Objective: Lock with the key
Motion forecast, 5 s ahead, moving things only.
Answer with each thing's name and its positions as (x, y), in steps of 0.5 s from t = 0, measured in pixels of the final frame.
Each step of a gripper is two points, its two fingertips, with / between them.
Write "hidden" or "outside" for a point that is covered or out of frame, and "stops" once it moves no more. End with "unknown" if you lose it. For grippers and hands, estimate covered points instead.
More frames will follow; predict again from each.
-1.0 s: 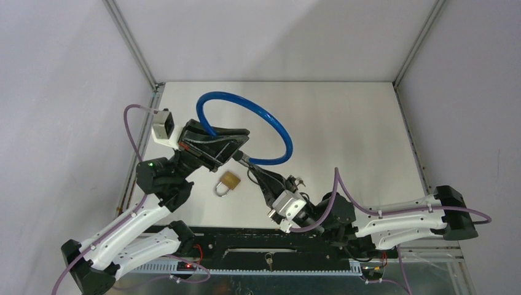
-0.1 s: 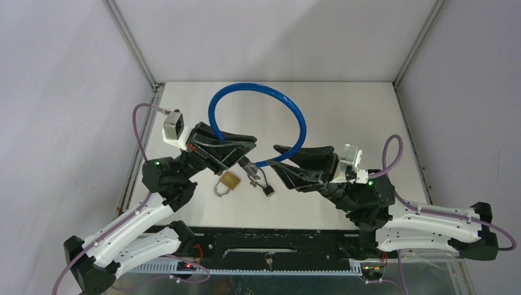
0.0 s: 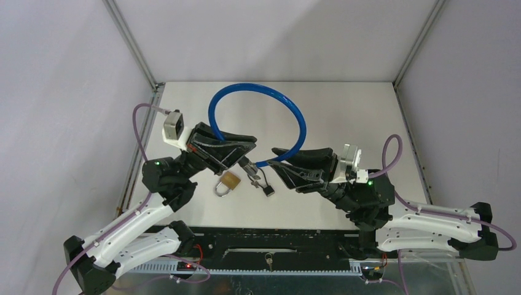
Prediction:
blue cable lock: (256, 130) (260, 132) (264, 135) (264, 136) (262, 135) (260, 134) (261, 135) (258, 133) (238, 121) (260, 127) (266, 142)
silver keys on ring: (256, 180) (257, 181) (259, 183) (260, 185) (260, 185) (259, 185) (259, 185) (261, 185) (276, 179) (307, 162) (306, 171)
robot's left gripper: (254, 139)/(254, 141) (257, 139)/(256, 141) (261, 146)/(260, 148) (259, 146)/(258, 148) (257, 145)/(257, 147) (257, 145)/(256, 147) (256, 145)/(256, 147) (257, 144)/(257, 146) (237, 124)/(237, 126) (257, 138)/(258, 139) (263, 161)/(265, 161)
robot's right gripper: (269, 157)/(273, 148) (273, 154)/(274, 151) (276, 155)/(277, 152) (272, 179)/(278, 162) (260, 182)/(264, 170) (257, 181)/(259, 173) (257, 179)/(257, 179) (258, 179)/(258, 179) (272, 174)/(272, 174) (310, 162)/(310, 162) (302, 178)/(307, 178)

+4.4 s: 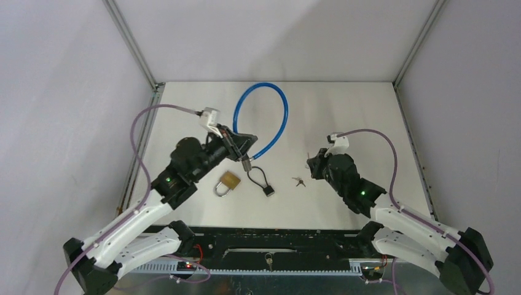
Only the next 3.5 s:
blue cable lock: (260, 125) (265, 140) (270, 155) (273, 164) (270, 166) (268, 168) stops
silver keys on ring: (308, 161) (306, 170) (304, 179) (303, 184) stops
robot's left gripper: (254, 135)/(255, 136) (263, 160)/(265, 160) (266, 169)/(267, 169) (267, 172)/(269, 172) (260, 171)/(270, 170) (241, 167)/(260, 164) (196, 153)/(217, 144) (174, 160)/(197, 149)
robot's right gripper: (308, 160)/(308, 160) (303, 178)/(306, 178) (304, 167)/(316, 168) (308, 167)/(325, 169) (308, 168)/(325, 169) (312, 170)/(330, 173) (317, 160)/(338, 166) (340, 149)/(362, 159)

